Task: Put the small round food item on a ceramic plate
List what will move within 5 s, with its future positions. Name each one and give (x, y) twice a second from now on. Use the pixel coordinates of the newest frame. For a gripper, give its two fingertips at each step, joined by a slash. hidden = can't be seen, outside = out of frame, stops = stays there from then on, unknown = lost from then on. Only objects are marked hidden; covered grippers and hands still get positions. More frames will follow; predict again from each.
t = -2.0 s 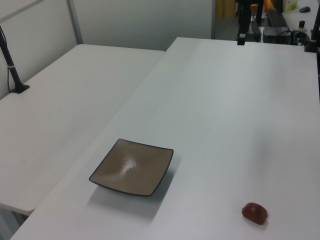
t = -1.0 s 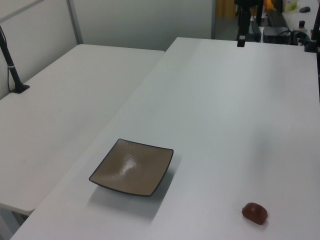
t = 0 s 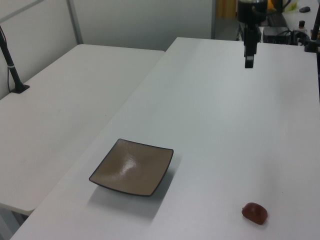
small reddish-brown round food item: (255, 214) (255, 214) (255, 214) (255, 214) (255, 214) (255, 214) (255, 214) (255, 214) (255, 214) (253, 213) (241, 194)
gripper: (248, 58)/(249, 68) (269, 83)/(270, 98) (281, 117)/(279, 136) (270, 154)/(261, 173) (270, 173)/(260, 194) (267, 187)/(255, 208) (263, 198)/(251, 219) (260, 201)/(249, 223) (257, 210)/(251, 224) (254, 216)/(252, 220) (242, 197)/(241, 199)

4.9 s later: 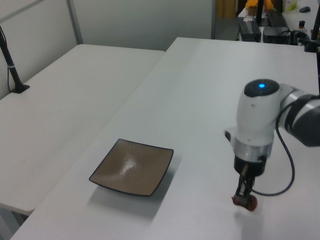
small reddish-brown round food item: (245, 201) (224, 161) (215, 132) (197, 129) (167, 131) (150, 151) (139, 157) (137, 166) (133, 171) (131, 171) (130, 172)
gripper: (245, 204)/(244, 207) (224, 163)/(222, 165) (213, 132)/(212, 134) (200, 133)/(199, 135) (167, 132)/(166, 134) (150, 152)/(149, 153) (139, 159)/(138, 160) (137, 166)/(135, 169) (138, 162)/(132, 173) (140, 158)/(131, 172) (143, 138)/(134, 151)

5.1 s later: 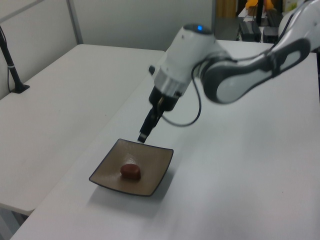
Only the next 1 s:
gripper: (150, 129)/(141, 142) (212, 63)/(202, 74) (254, 31)/(245, 41)

